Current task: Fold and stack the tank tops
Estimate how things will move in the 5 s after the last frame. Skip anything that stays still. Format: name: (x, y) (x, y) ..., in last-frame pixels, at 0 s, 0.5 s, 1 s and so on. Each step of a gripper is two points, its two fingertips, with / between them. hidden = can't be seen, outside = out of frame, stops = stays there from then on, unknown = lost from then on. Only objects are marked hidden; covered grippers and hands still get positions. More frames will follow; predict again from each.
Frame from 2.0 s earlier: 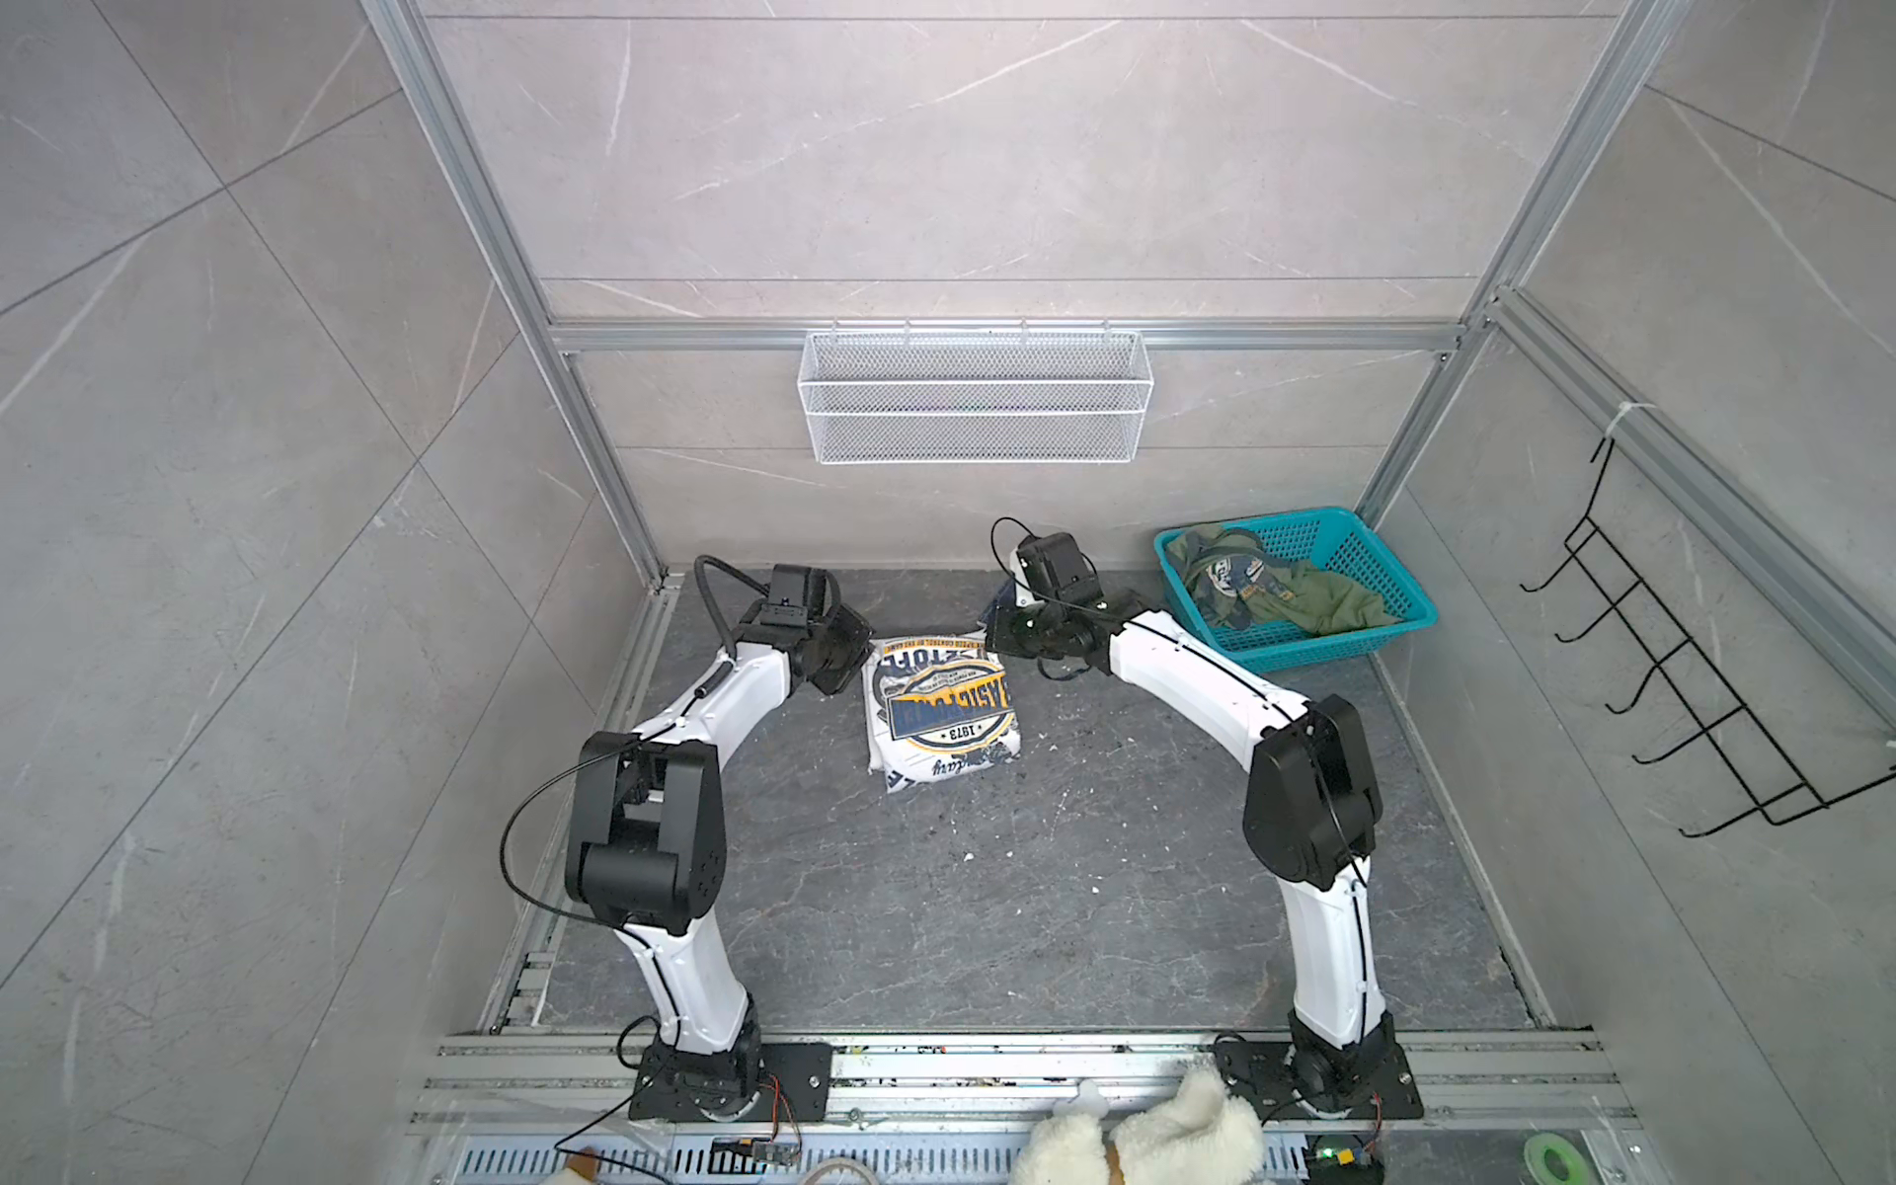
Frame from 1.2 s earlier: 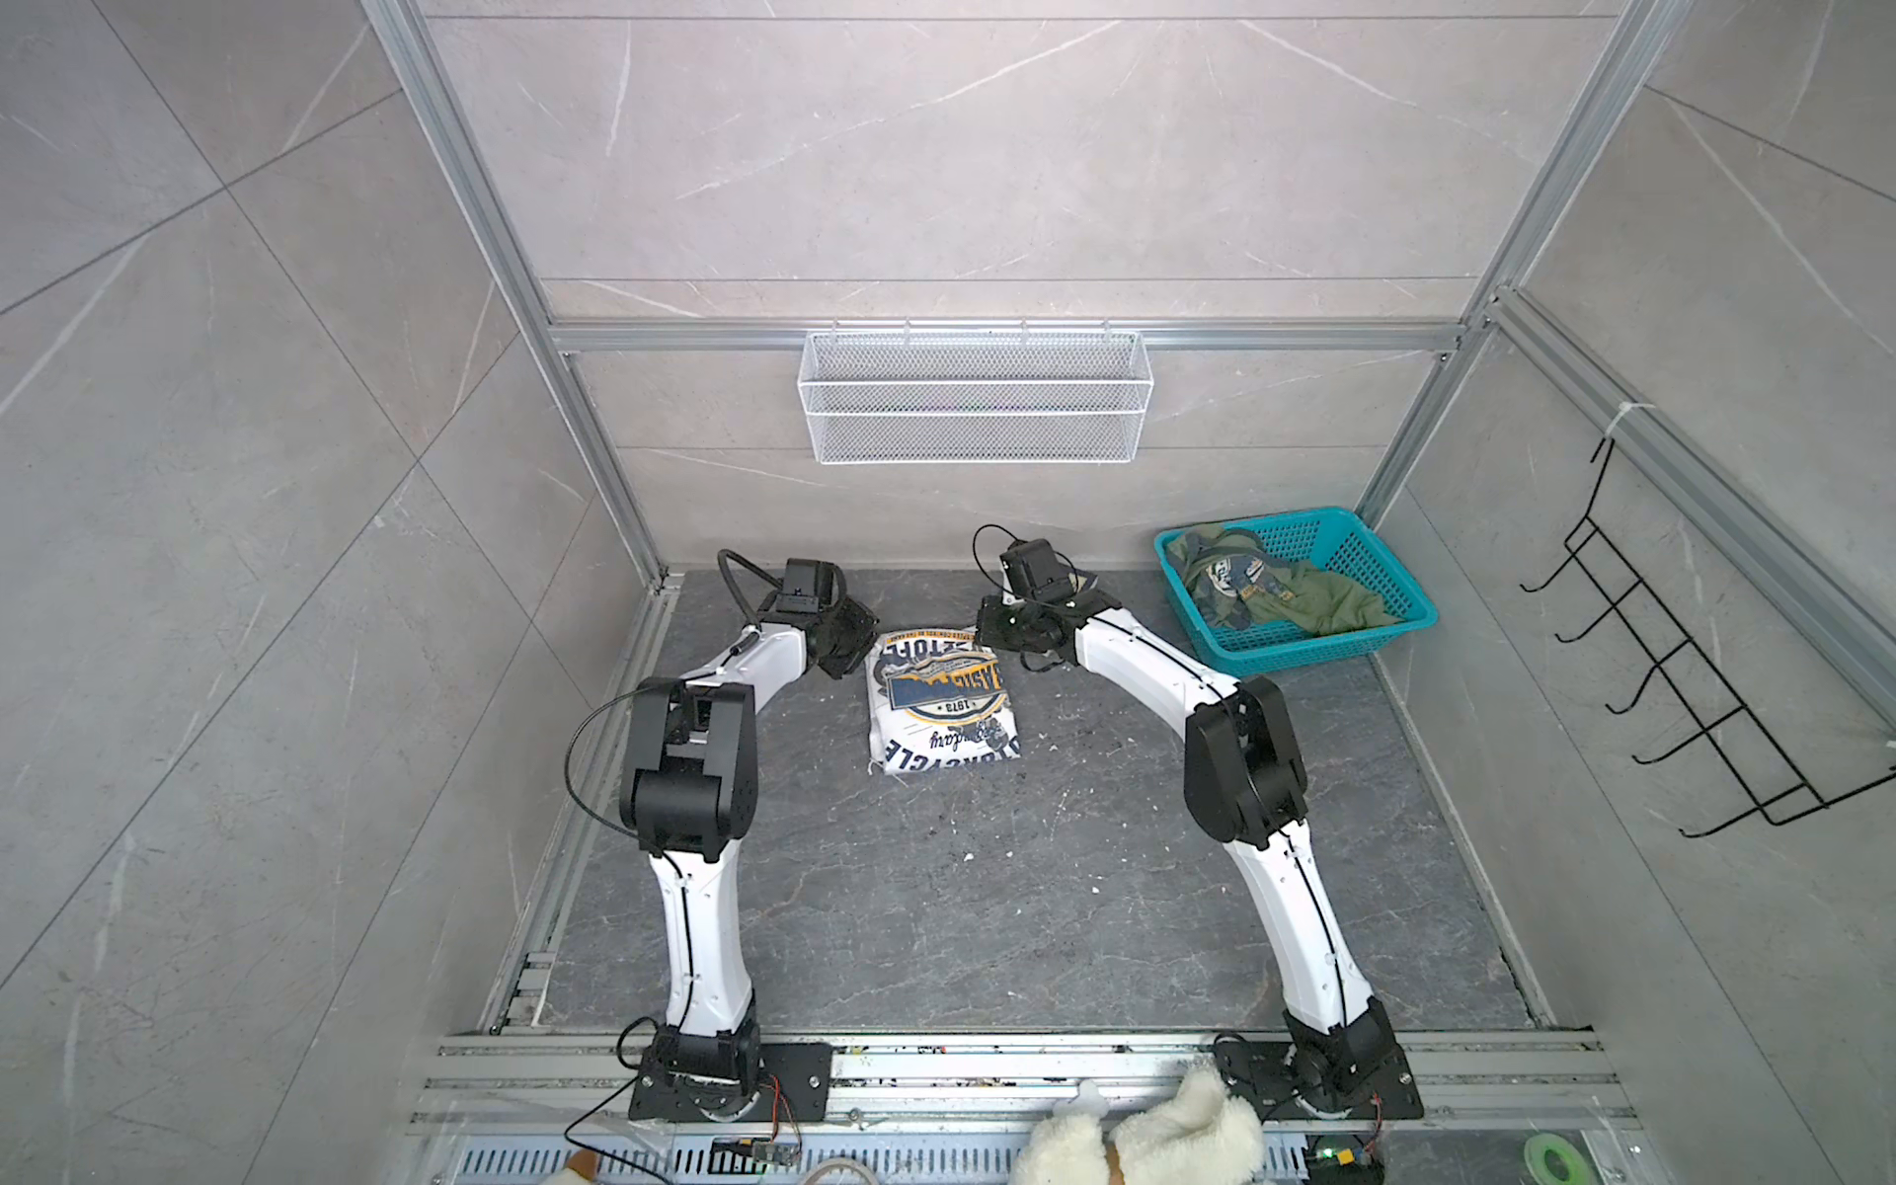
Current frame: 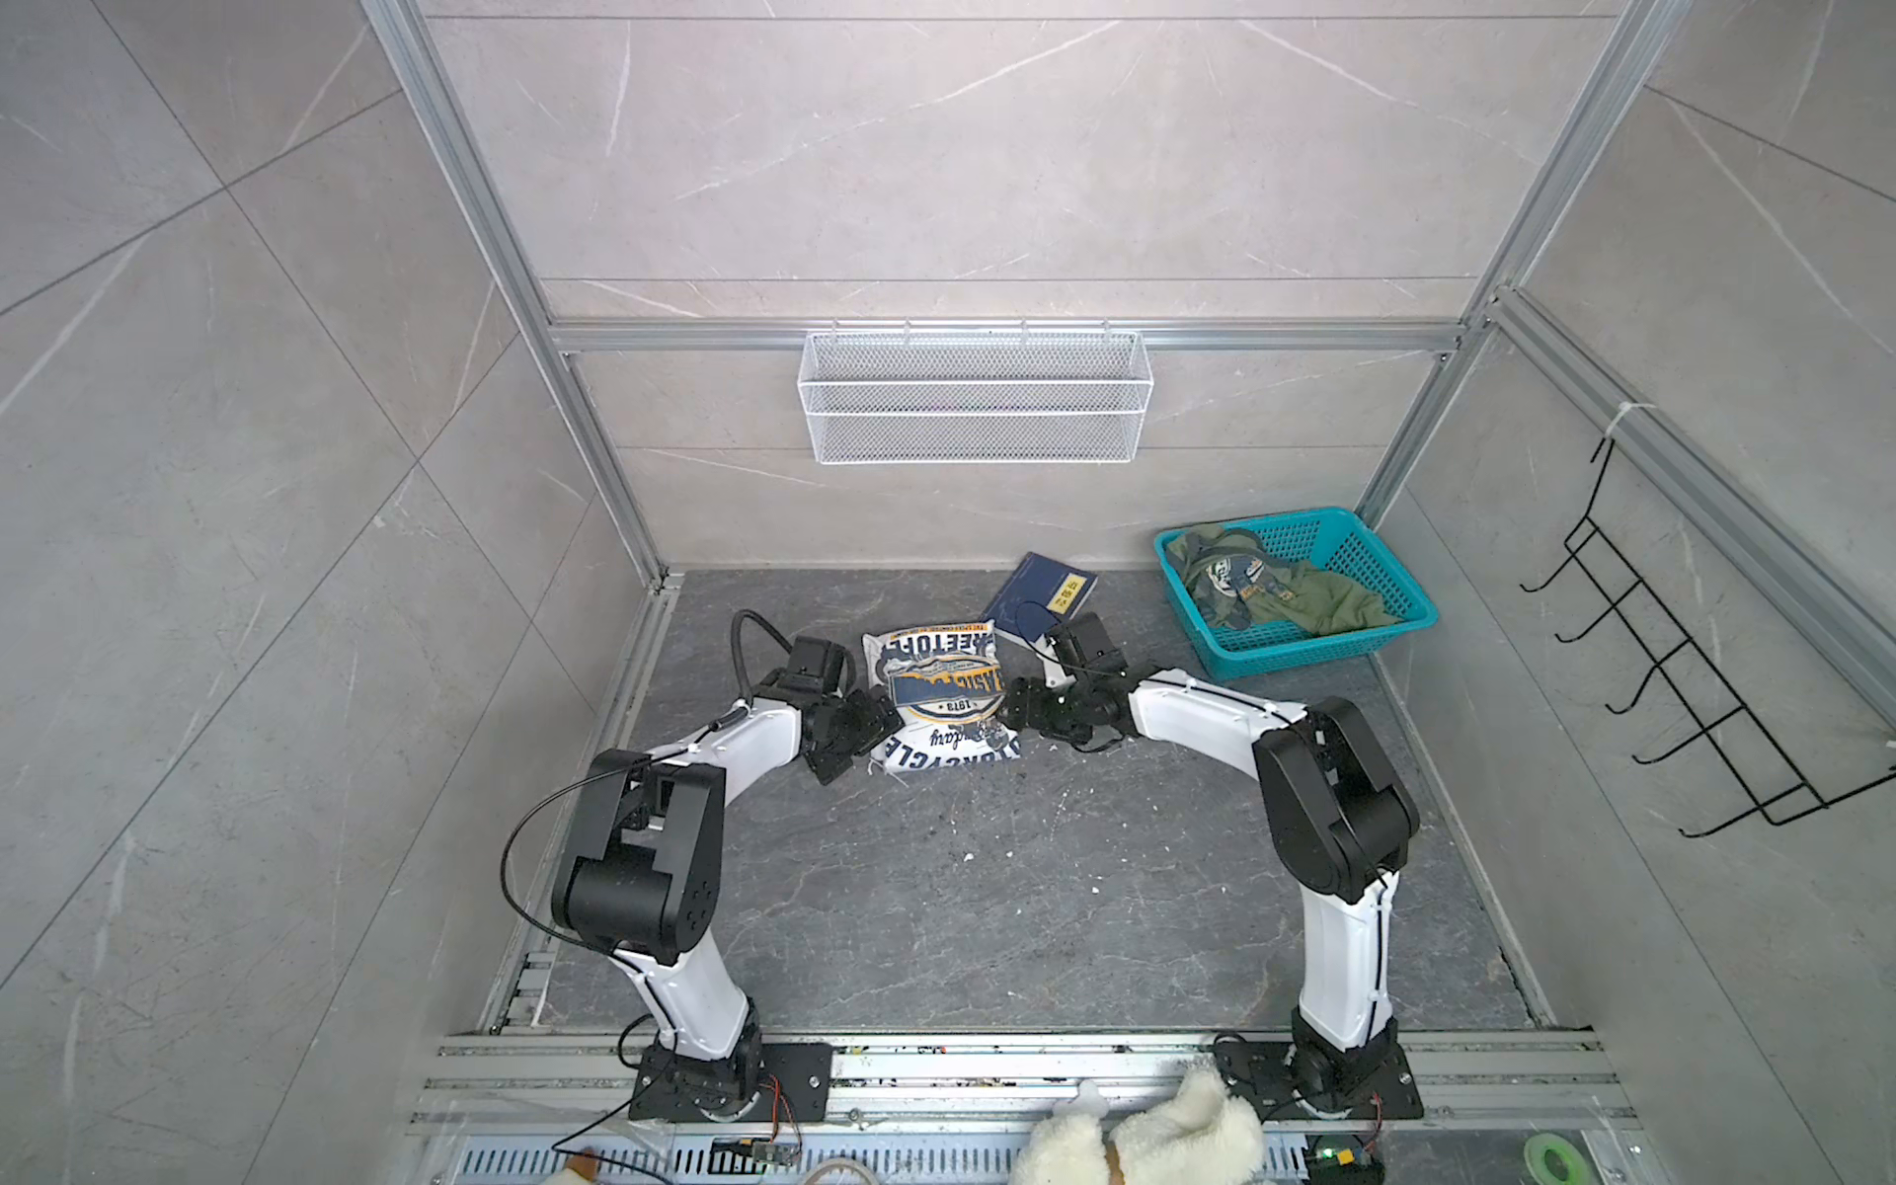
white printed tank top: (939, 696) (937, 698) (930, 702) (930, 702) (927, 705) (928, 706) (930, 712) (922, 712) (883, 702) (843, 692) (812, 684)
robot's left gripper: (860, 766)/(905, 727) (905, 746)/(929, 724) (891, 755)/(904, 742) (847, 762)/(893, 726) (935, 677)/(979, 662) (939, 631)/(978, 623) (900, 634)/(955, 622) (899, 739)/(956, 723) (900, 765)/(950, 753) (759, 728)/(814, 704) (867, 681)/(922, 671)
robot's right gripper: (997, 714)/(1037, 724) (969, 724)/(1006, 733) (984, 736)/(1021, 745) (1005, 729)/(1044, 737) (1053, 750)/(1096, 757) (1068, 785)/(1112, 790) (1079, 794)/(1124, 799) (1084, 803)/(1132, 808) stops

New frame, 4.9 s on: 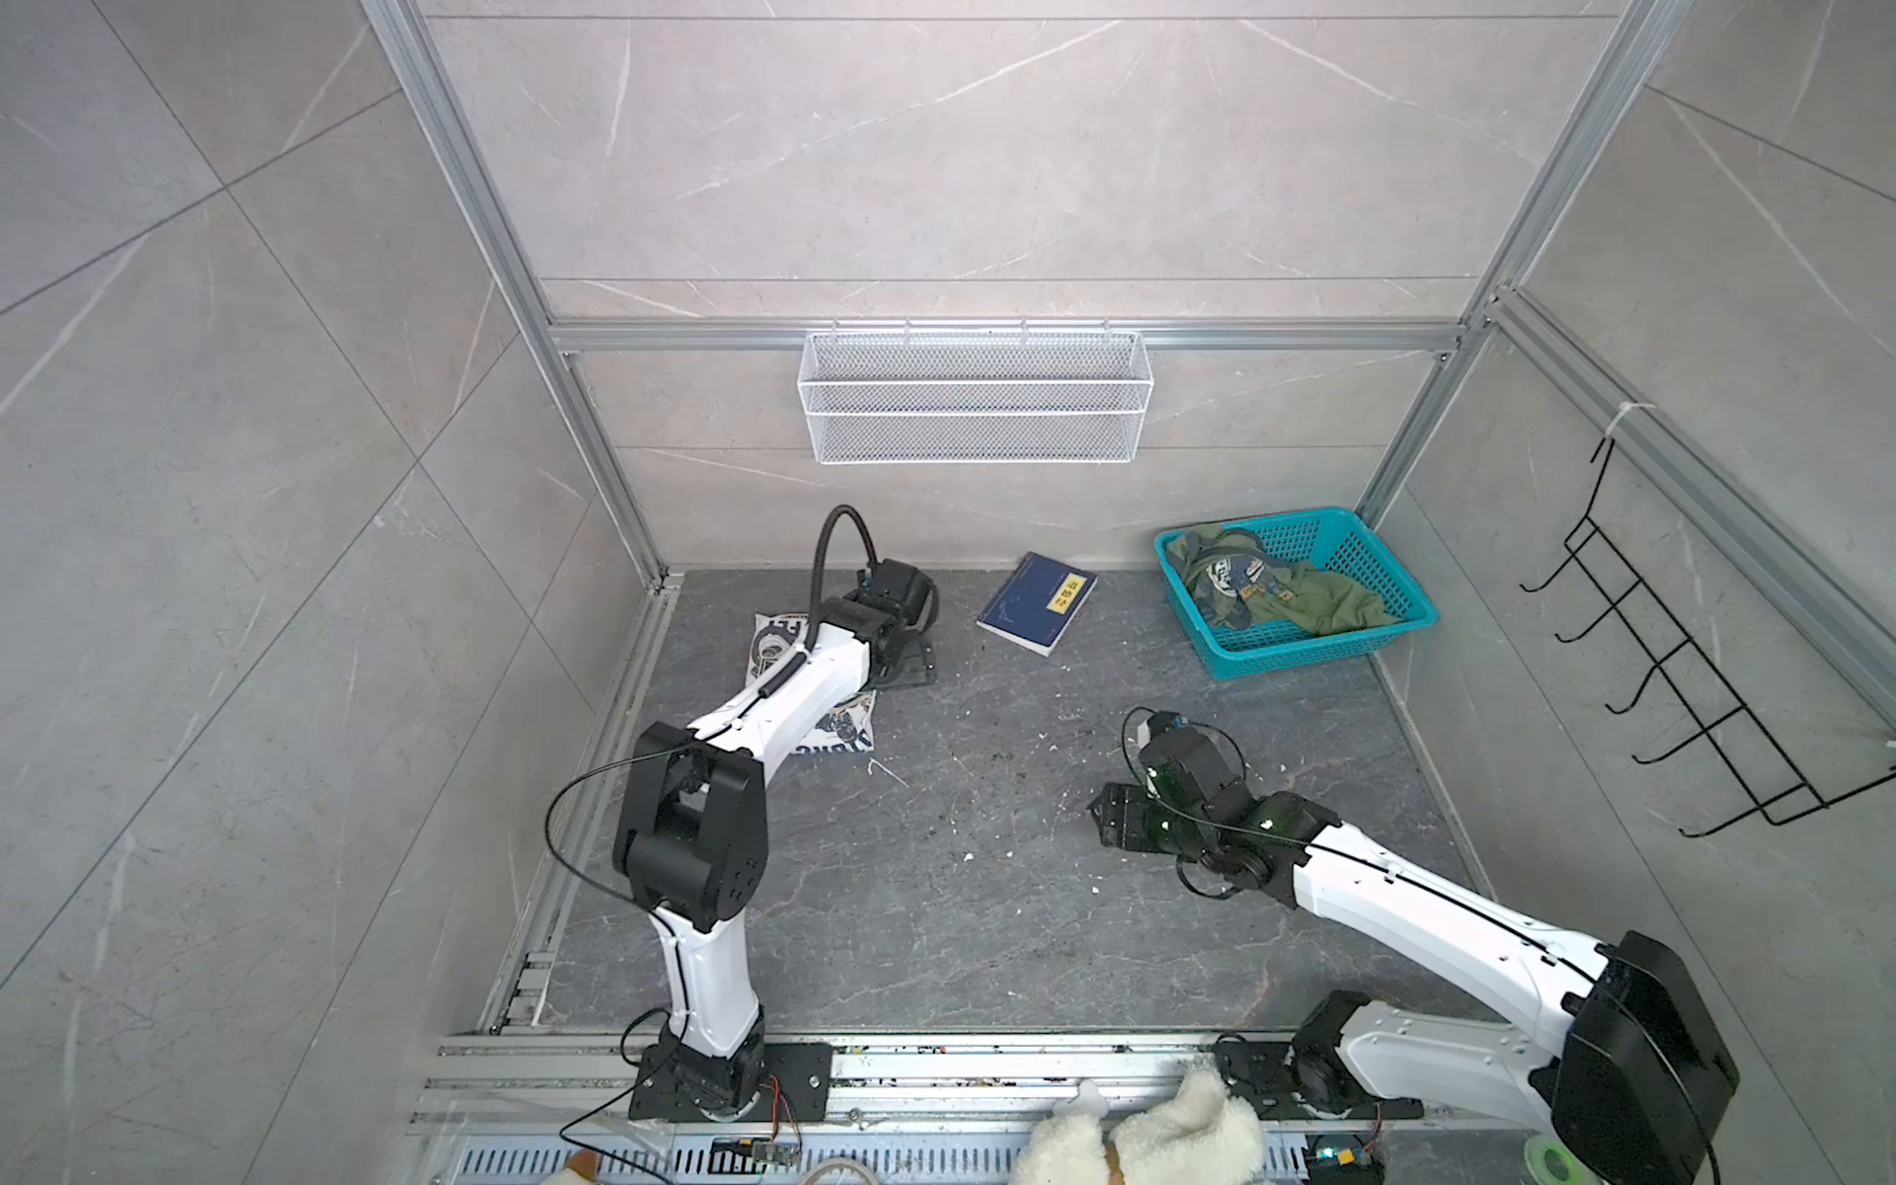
white printed tank top: (812, 684) (812, 684) (761, 675) (735, 675) stops
robot's left gripper: (855, 683)/(913, 671) (847, 704)/(889, 699) (789, 692)/(816, 689) (754, 692)/(790, 687) (755, 714)/(812, 688) (782, 770)/(839, 745) (796, 779)/(852, 757) (806, 780)/(862, 759) (818, 787)/(874, 768) stops
robot's right gripper: (1093, 809)/(1145, 814) (1095, 809)/(1146, 815) (1105, 813)/(1157, 819) (1132, 806)/(1188, 813) (1150, 706)/(1213, 715) (1171, 613)/(1239, 628) (1190, 578)/(1243, 595) (1208, 573)/(1254, 594) (1212, 572)/(1229, 582) (1215, 612)/(1218, 614) (1235, 595)/(1238, 596)

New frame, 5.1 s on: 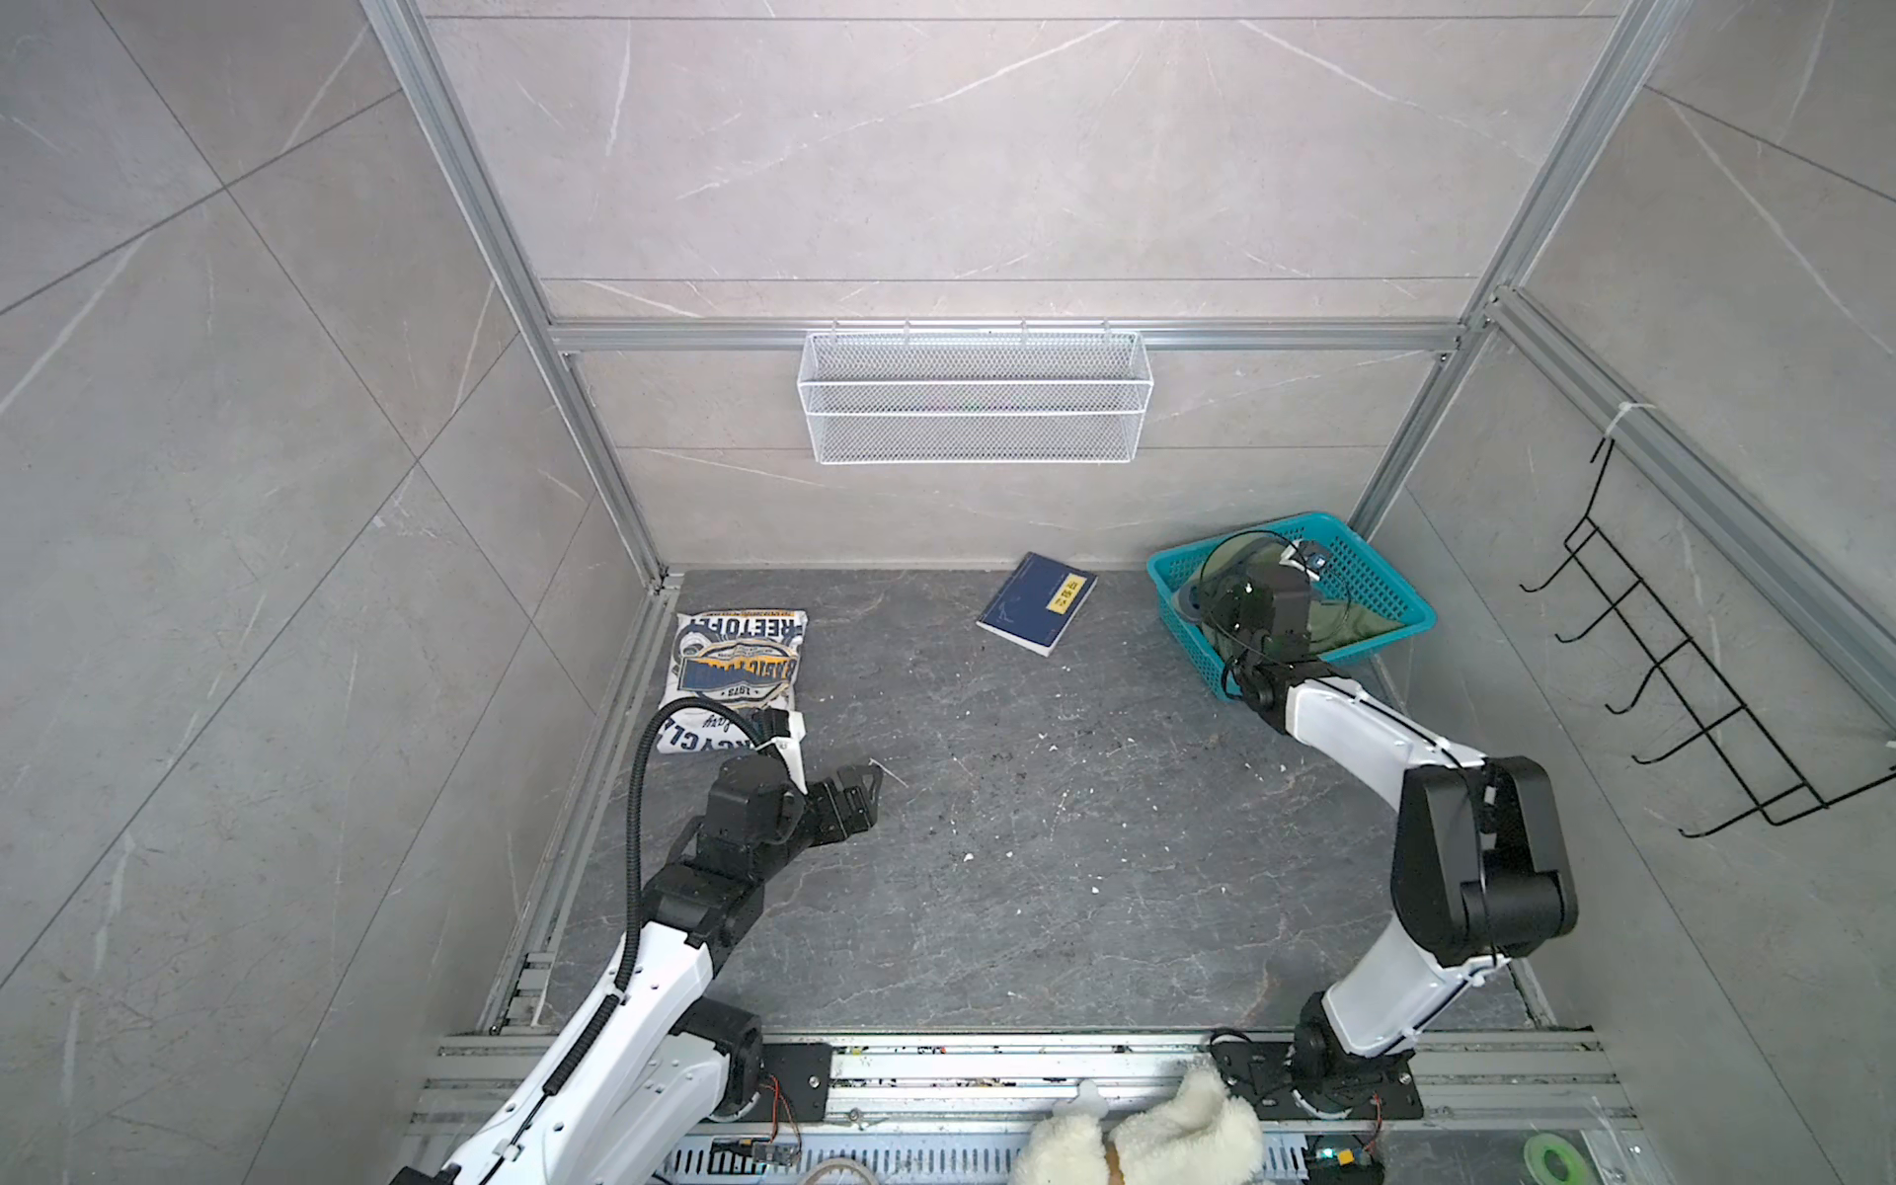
green tank top: (1277, 595) (1244, 592) (1209, 521) (1078, 714) (1025, 800) (1022, 800) (1019, 800) (1019, 800) (1025, 791) (1031, 610) (1034, 758)
robot's left gripper: (825, 794)/(882, 778) (829, 804)/(886, 789) (826, 805)/(882, 788) (806, 817)/(864, 796) (839, 830)/(898, 803) (913, 729)/(978, 720) (961, 683)/(1016, 684) (984, 710)/(1007, 710) (981, 684)/(982, 684) (897, 525)/(898, 525) (896, 763)/(897, 763)
robot's right gripper: (1242, 588)/(1245, 590) (1223, 587)/(1226, 589) (1225, 475)/(1228, 477) (1067, 618)/(1078, 617) (1042, 782)/(1100, 768) (1139, 816)/(1191, 830) (1161, 842)/(1204, 864) (1159, 846)/(1178, 855) (1188, 788)/(1190, 789) (1250, 580)/(1252, 581) (1213, 770)/(1214, 770)

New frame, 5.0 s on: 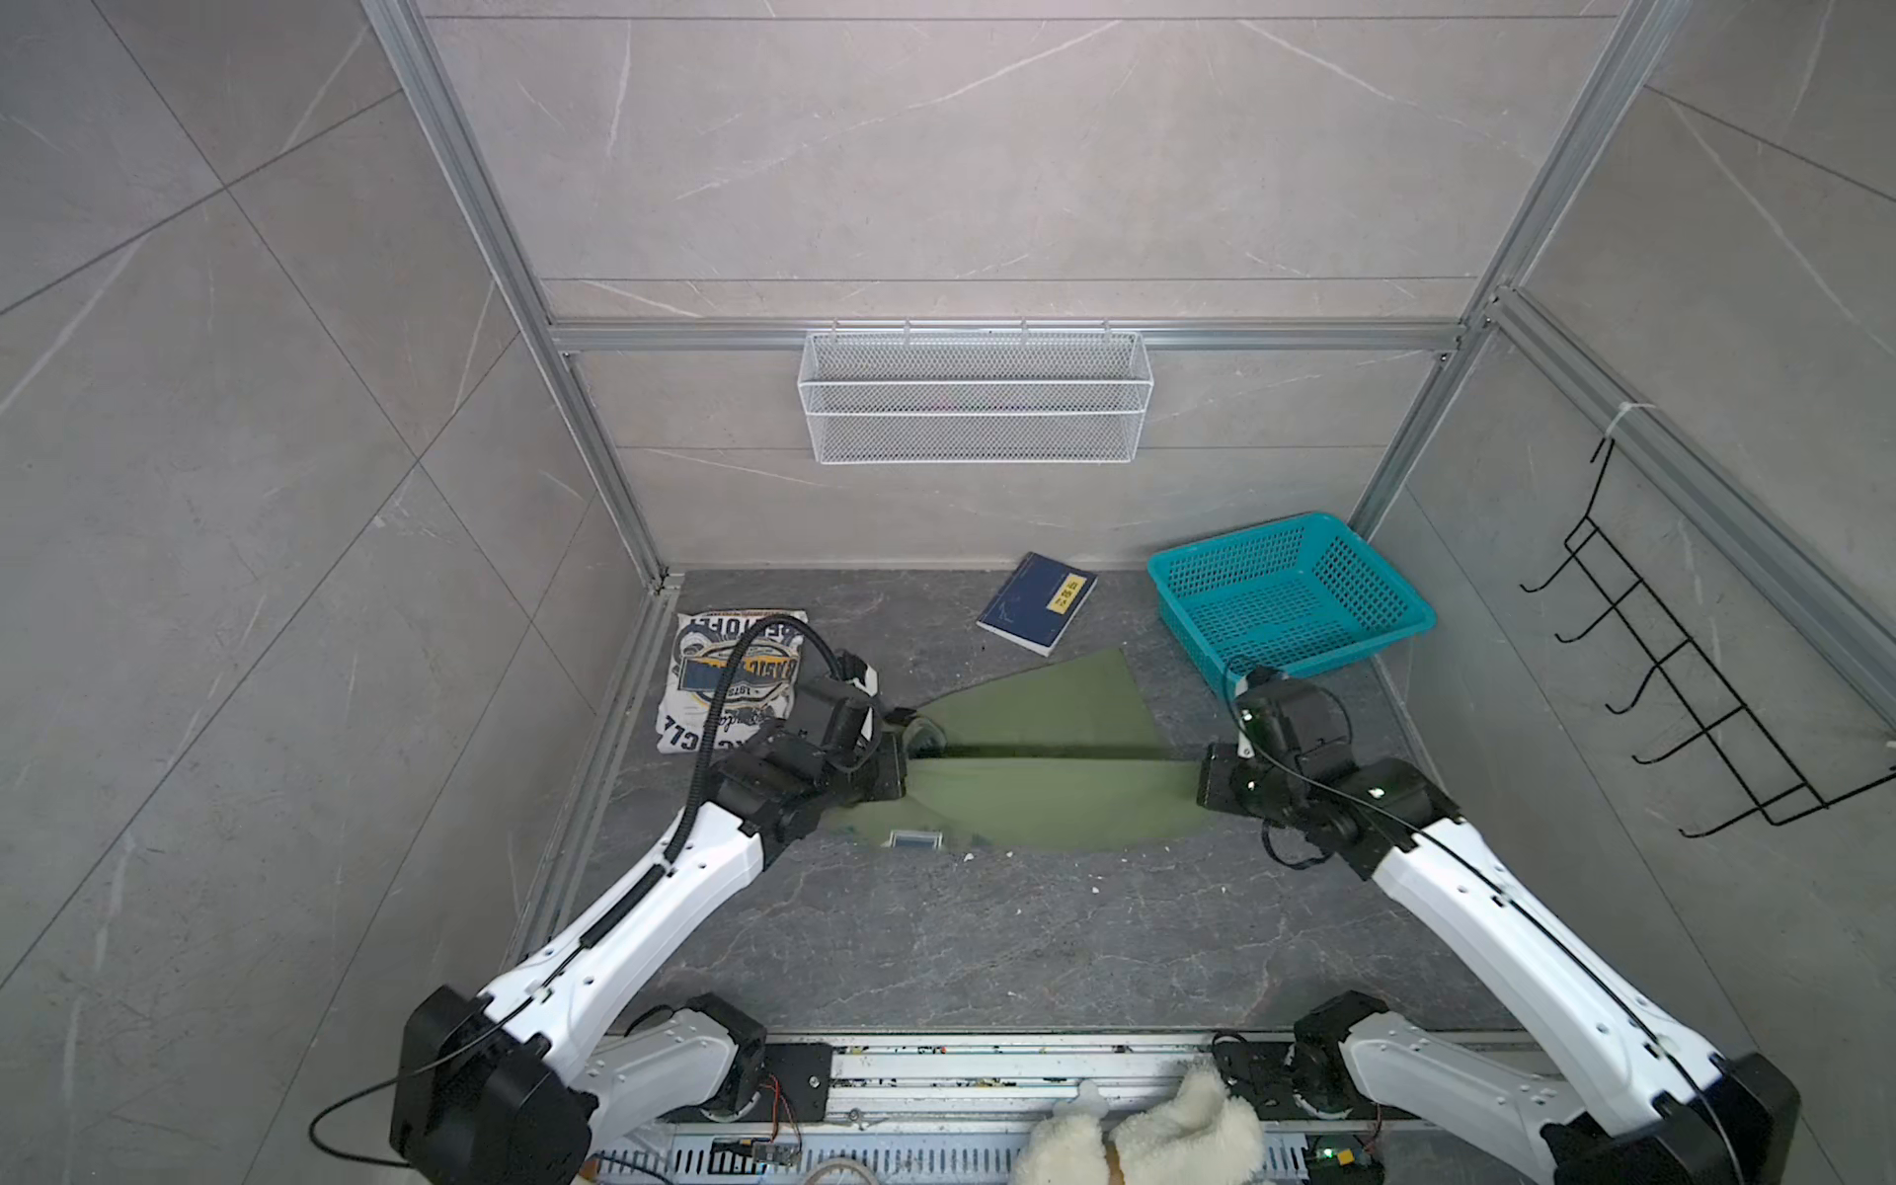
green tank top: (1034, 758) (1018, 642) (1012, 599) (1024, 731) (1023, 777) (1024, 778) (1025, 779) (1037, 800) (1040, 803) (1050, 811) (1062, 819)
robot's left gripper: (896, 763)/(897, 763) (888, 583)/(889, 583) (857, 504)/(859, 504) (915, 841)/(917, 841) (894, 800)/(941, 792) (942, 811)/(985, 804) (923, 855)/(967, 846) (898, 872)/(945, 861) (908, 825)/(957, 812) (931, 842)/(979, 832) (962, 867)/(1011, 864)
robot's right gripper: (1213, 770)/(1214, 771) (1168, 583)/(1169, 583) (1227, 498)/(1229, 499) (1199, 814)/(1201, 815) (1205, 797)/(1253, 814) (1145, 795)/(1192, 807) (1106, 813)/(1148, 820) (1147, 897)/(1190, 902) (1115, 799)/(1159, 805) (1099, 806)/(1138, 816) (1187, 854)/(1227, 876)

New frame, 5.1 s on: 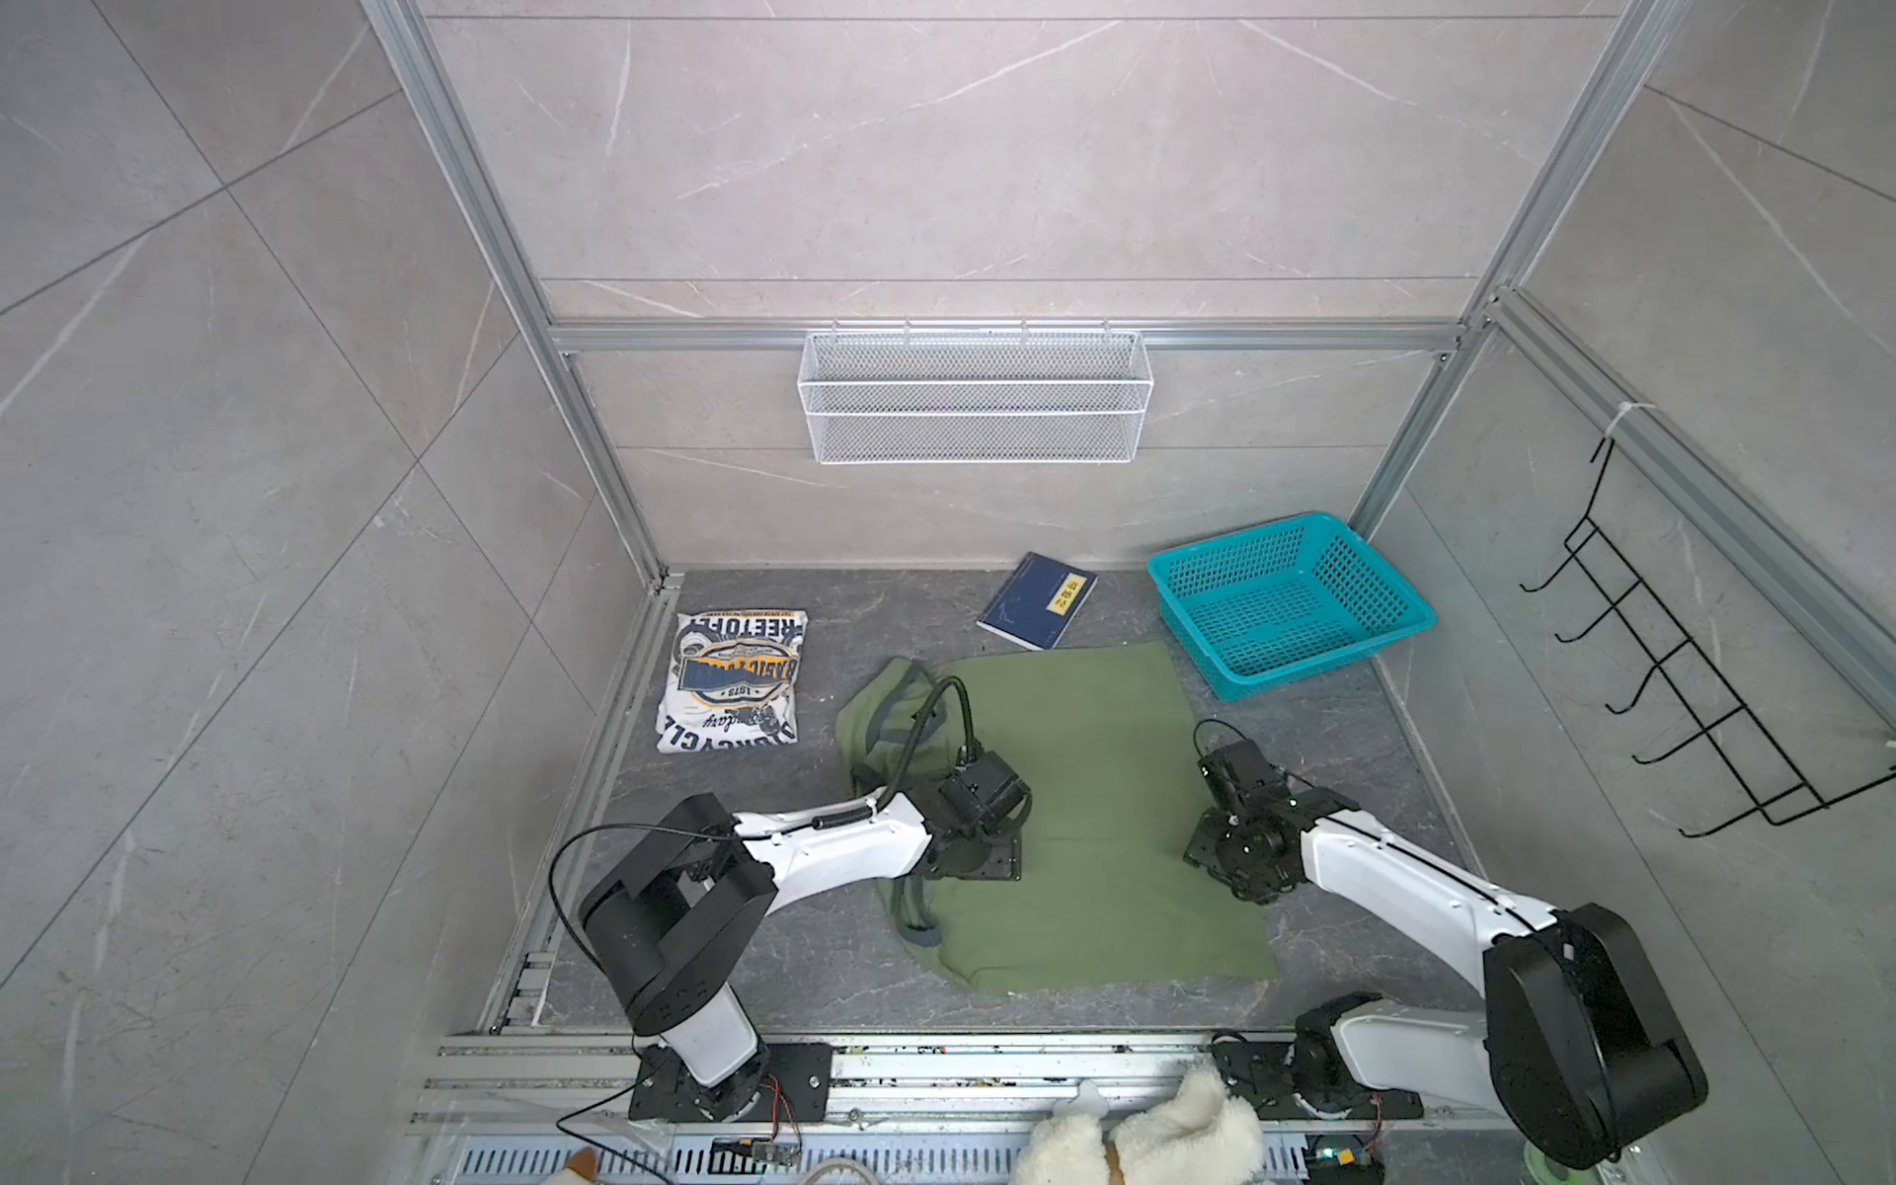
green tank top: (1063, 821) (1063, 821) (1063, 821) (1059, 819) (1027, 813) (998, 818) (999, 818) (1004, 819) (1022, 827) stops
robot's left gripper: (959, 864)/(1010, 861) (837, 757)/(890, 739) (871, 762)/(905, 754) (877, 756)/(877, 756) (717, 764)/(722, 761) (729, 845)/(765, 814) (897, 837)/(937, 827) (934, 897)/(980, 888) (963, 910)/(1023, 902) (806, 867)/(859, 832) (751, 920)/(790, 869)
robot's right gripper: (1196, 854)/(1236, 877) (1184, 832)/(1223, 853) (1182, 832)/(1222, 852) (1182, 832)/(1222, 852) (1181, 826)/(1221, 845) (1178, 822)/(1219, 840) (1126, 870)/(1169, 878) (1169, 888)/(1212, 908) (1209, 873)/(1252, 900) (1152, 846)/(1194, 863) (1170, 890)/(1214, 911)

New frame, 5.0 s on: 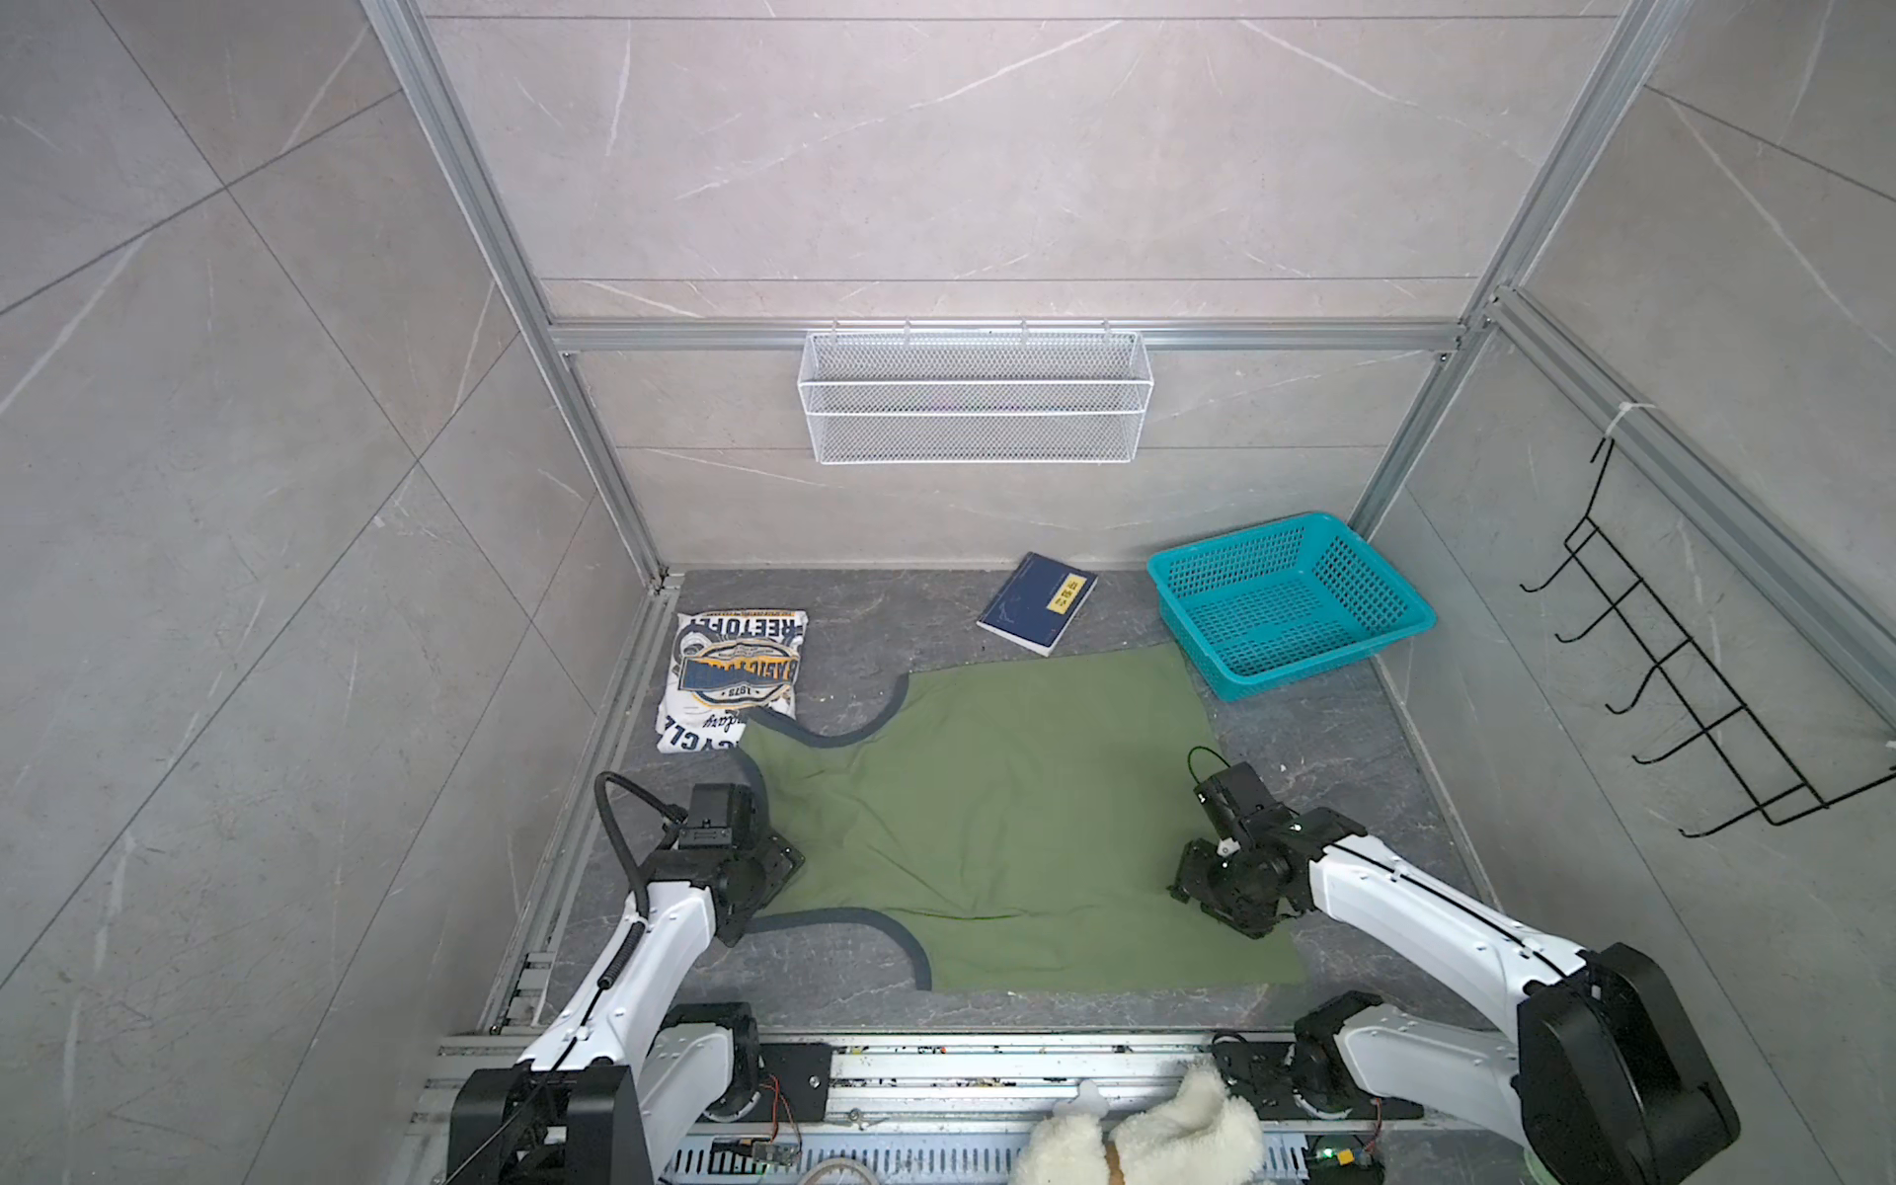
robot's left gripper: (751, 918)/(789, 866) (729, 940)/(758, 880) (797, 776)/(838, 734) (785, 781)/(824, 741) (751, 789)/(791, 749) (826, 686)/(877, 660) (876, 681)/(924, 664) (897, 690)/(929, 680) (902, 703)/(904, 702) (866, 713)/(868, 712) (868, 708)/(870, 707)
robot's right gripper: (1174, 891)/(1218, 914) (1203, 890)/(1246, 919) (1135, 744)/(1176, 763) (1106, 727)/(1144, 741) (1128, 734)/(1167, 747) (1127, 690)/(1168, 701) (1108, 643)/(1148, 649) (1112, 658)/(1151, 663) (1119, 651)/(1158, 655) (1096, 646)/(1134, 651) (1087, 638)/(1123, 644)

